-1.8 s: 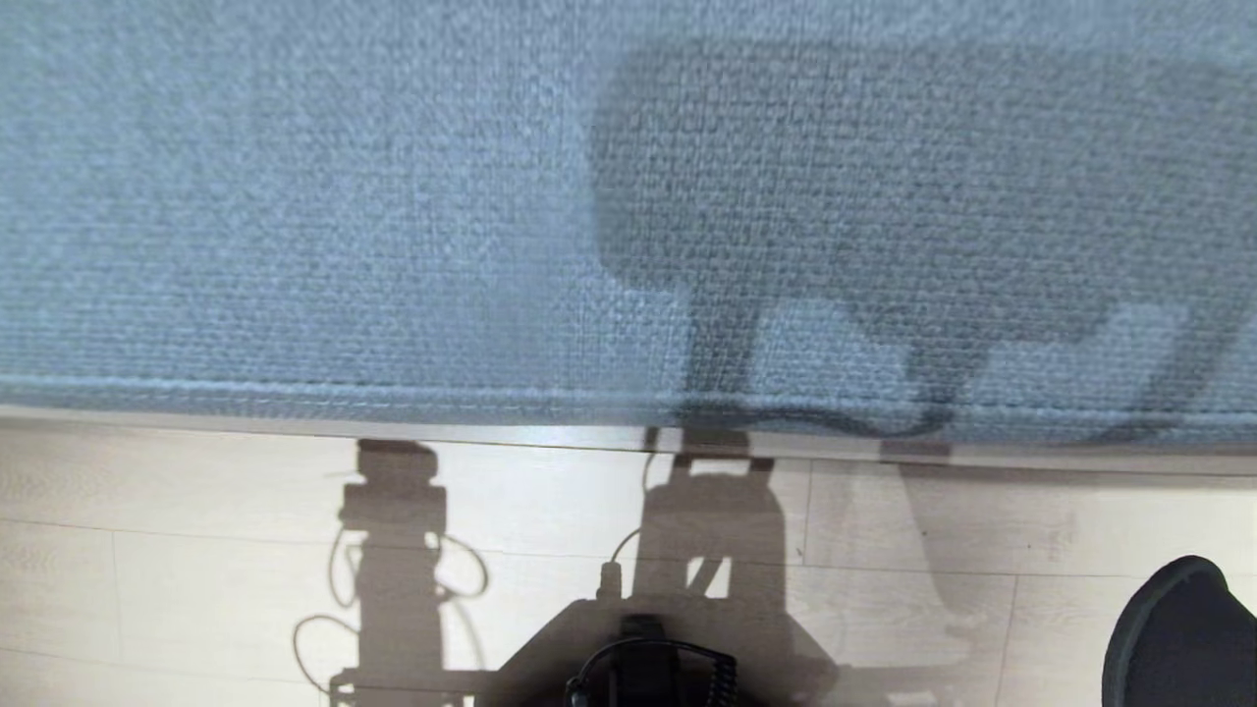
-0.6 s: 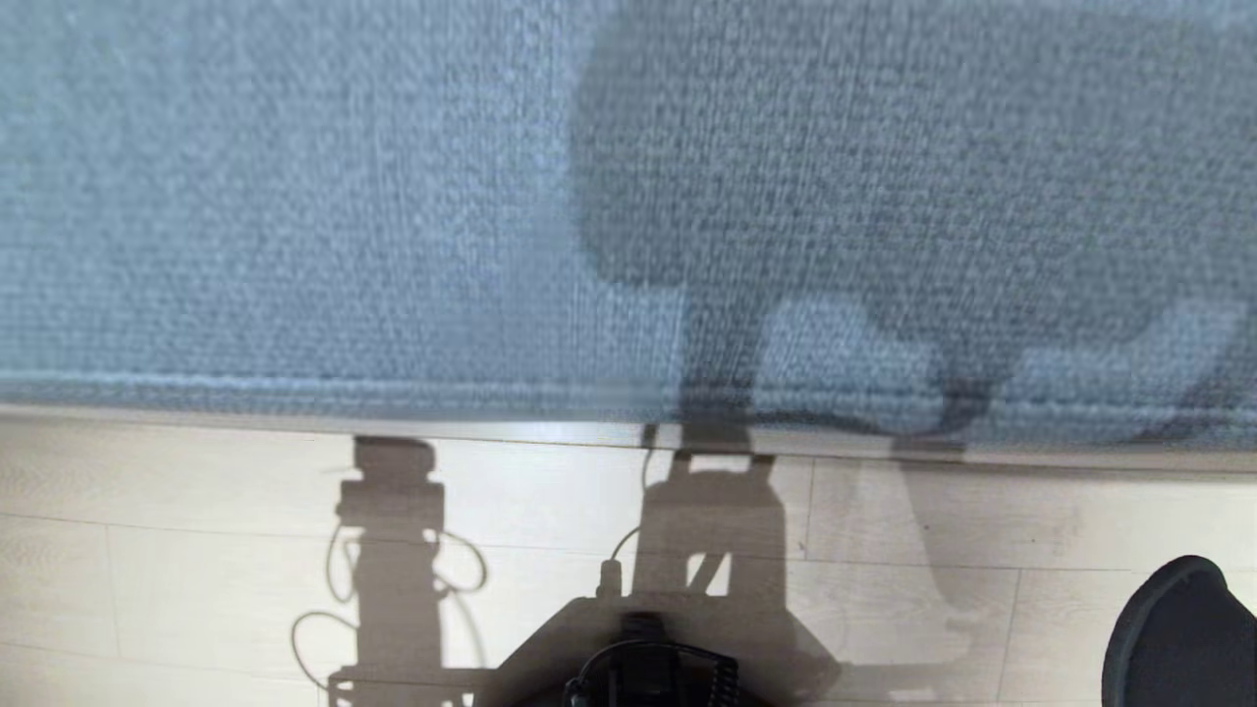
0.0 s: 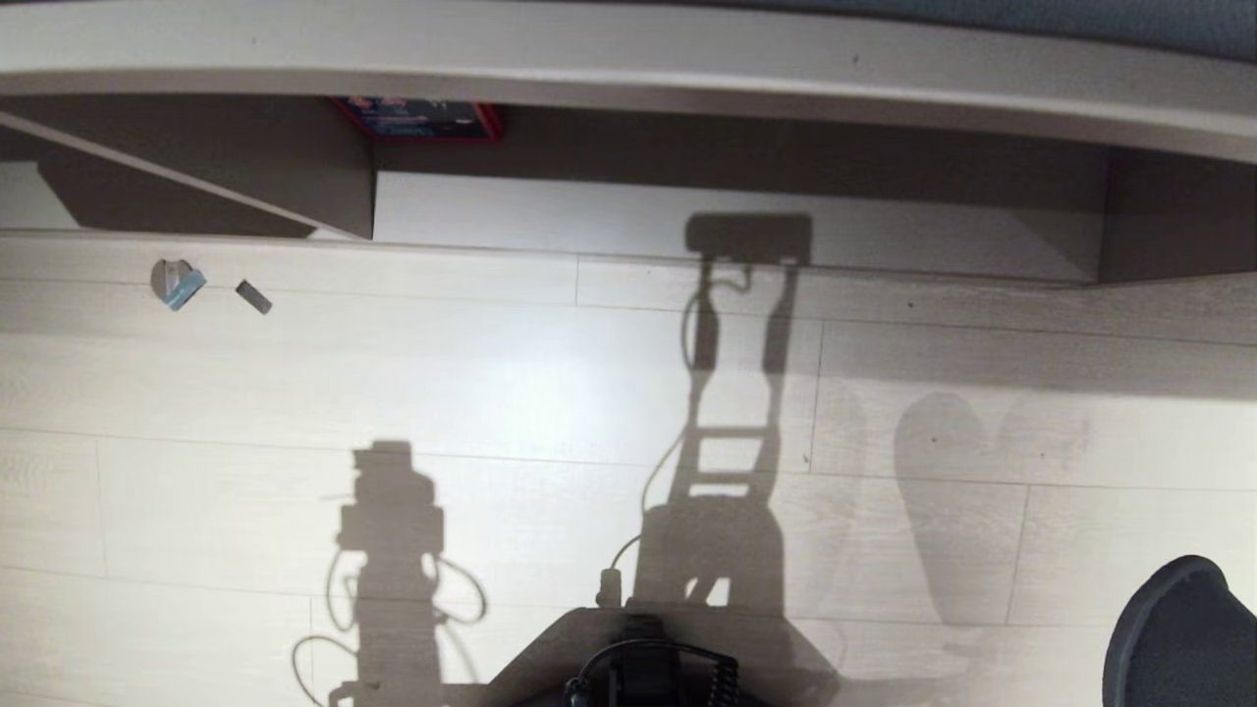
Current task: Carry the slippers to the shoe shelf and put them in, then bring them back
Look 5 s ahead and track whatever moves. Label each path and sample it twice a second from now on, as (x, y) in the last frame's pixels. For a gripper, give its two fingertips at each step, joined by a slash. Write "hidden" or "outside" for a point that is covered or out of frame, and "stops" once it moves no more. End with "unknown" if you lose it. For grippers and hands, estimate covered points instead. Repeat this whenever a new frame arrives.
pair of dark slippers: (1198, 658) (1198, 658) (1206, 645) (1212, 574) (1129, 459) (1045, 344) (1004, 280) (994, 211) (987, 160) (1000, 135) (1000, 128)
robot's right gripper: outside outside outside outside (1104, 375)/(1108, 373) (1029, 289)/(1033, 288) (999, 259)/(1003, 259) (996, 190)/(1000, 190) (988, 138)/(991, 138) (1003, 108)/(1006, 108) (1009, 97)/(1012, 97)

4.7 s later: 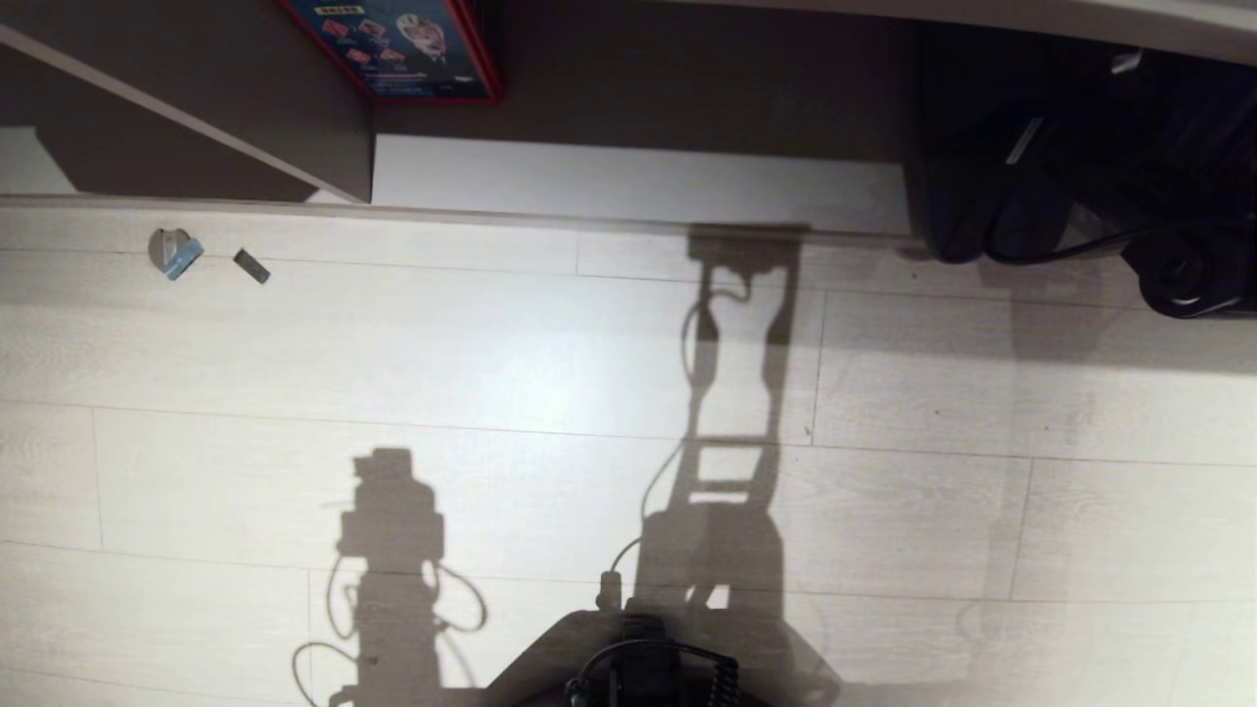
robot's right gripper: (1010, 100)/(1014, 100) (1008, 94)/(1012, 94) (1006, 90)/(1010, 90) (991, 92)/(1022, 91) (966, 108)/(1035, 105) (959, 120)/(1043, 115) (963, 142)/(1054, 135) (965, 217)/(1059, 201) (1073, 246)/(1113, 237) (1215, 408)/(1217, 406) (1246, 675)/(1248, 671)

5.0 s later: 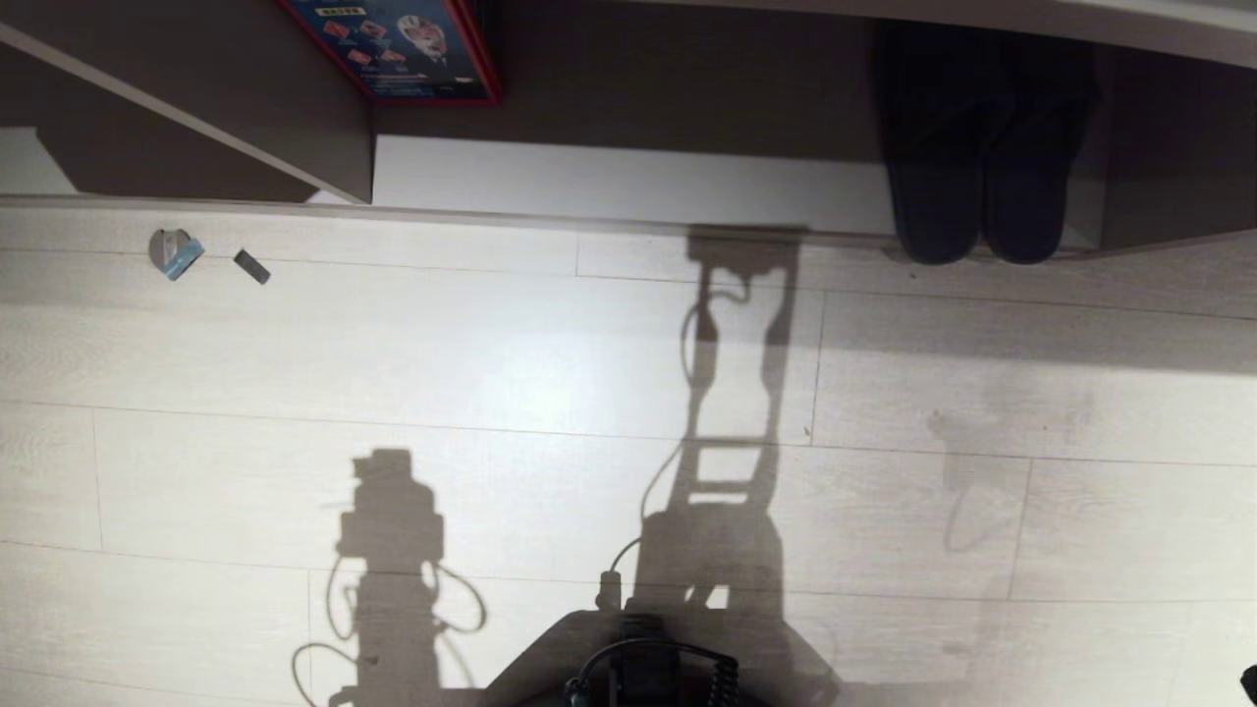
robot's right gripper: (1246, 675)/(1248, 671) outside outside outside outside outside outside outside (1182, 455)/(1186, 454) (1039, 303)/(1042, 302) (966, 248)/(1026, 233)

